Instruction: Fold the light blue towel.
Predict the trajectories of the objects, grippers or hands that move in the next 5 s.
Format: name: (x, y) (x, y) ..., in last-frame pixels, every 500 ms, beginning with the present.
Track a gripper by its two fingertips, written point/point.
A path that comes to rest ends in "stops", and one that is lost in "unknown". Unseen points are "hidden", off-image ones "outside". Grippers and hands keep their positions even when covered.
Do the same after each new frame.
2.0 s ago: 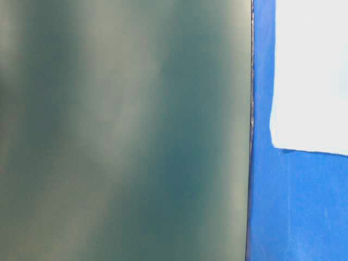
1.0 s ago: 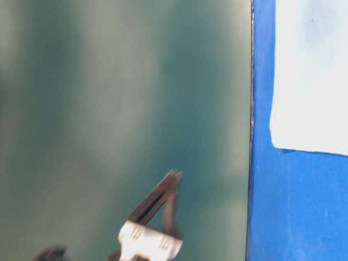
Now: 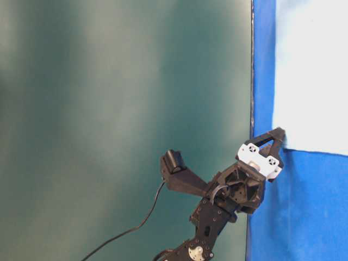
light blue towel: (316, 68) (310, 68) (304, 68) (308, 68) (326, 69) (334, 71) stops
robot's left gripper: (265, 145)/(278, 127) (275, 135)/(277, 132) (243, 132)/(245, 129) (247, 132)/(250, 130) (297, 131)/(302, 131) (335, 132)/(342, 133) (329, 128)/outside (280, 129)/(313, 132) (280, 131)/(308, 128) (302, 134)/(331, 127) (319, 130)/(324, 130)

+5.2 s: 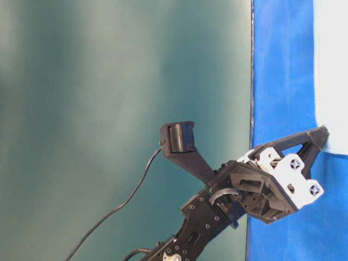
light blue towel: (333, 71) (319, 71) (295, 67) (282, 50) (270, 23) (260, 9) (258, 2) (286, 15) (311, 42) (311, 64) (311, 66)
robot's left gripper: (318, 129)/(323, 129) (275, 126)/(279, 126) (227, 123)/(229, 122) (216, 94)/(219, 93) (198, 0)/outside outside outside outside (338, 19)/(345, 15) outside (267, 118)/(298, 126)
robot's right gripper: outside outside outside outside (190, 20)/(189, 14) (190, 50)/(188, 43) (188, 5)/outside (223, 62)/(219, 57) (234, 101)/(230, 95) (239, 108)/(227, 89) (214, 82)/(203, 65)

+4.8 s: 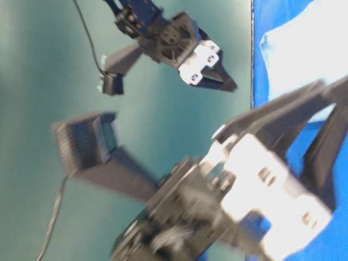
light blue towel: (311, 66) (311, 66) (311, 66) (311, 66) (311, 66) (311, 66) (308, 66) (305, 66) (303, 65) (301, 63) (305, 60)
robot's left gripper: (313, 83)/outside (208, 165)/(219, 183) (172, 231)/(174, 254) (170, 229)/(171, 250) (192, 158)/(200, 148) (245, 139)/(257, 121) (272, 125)/(280, 114) (275, 121)/(278, 117) (241, 114)/(244, 111) (227, 109)/(230, 106) (266, 111)/(271, 110)
robot's right gripper: (234, 97)/(221, 79) (181, 29)/(174, 22) outside outside (211, 10)/(202, 1) (260, 53)/(247, 41) (281, 55)/(268, 45) (286, 43)/(281, 39) (244, 39)/(240, 35) (239, 32)/(234, 28) outside

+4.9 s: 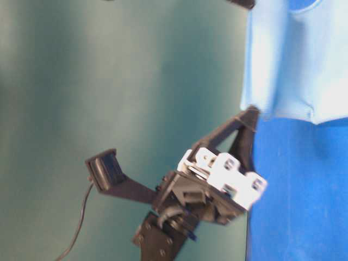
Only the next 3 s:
light blue towel: (300, 61) (328, 58) stops
robot's left gripper: (253, 110)/(258, 109) (327, 106)/(335, 106) (334, 101)/outside (297, 103)/(338, 106) (156, 168)/(169, 185) outside outside

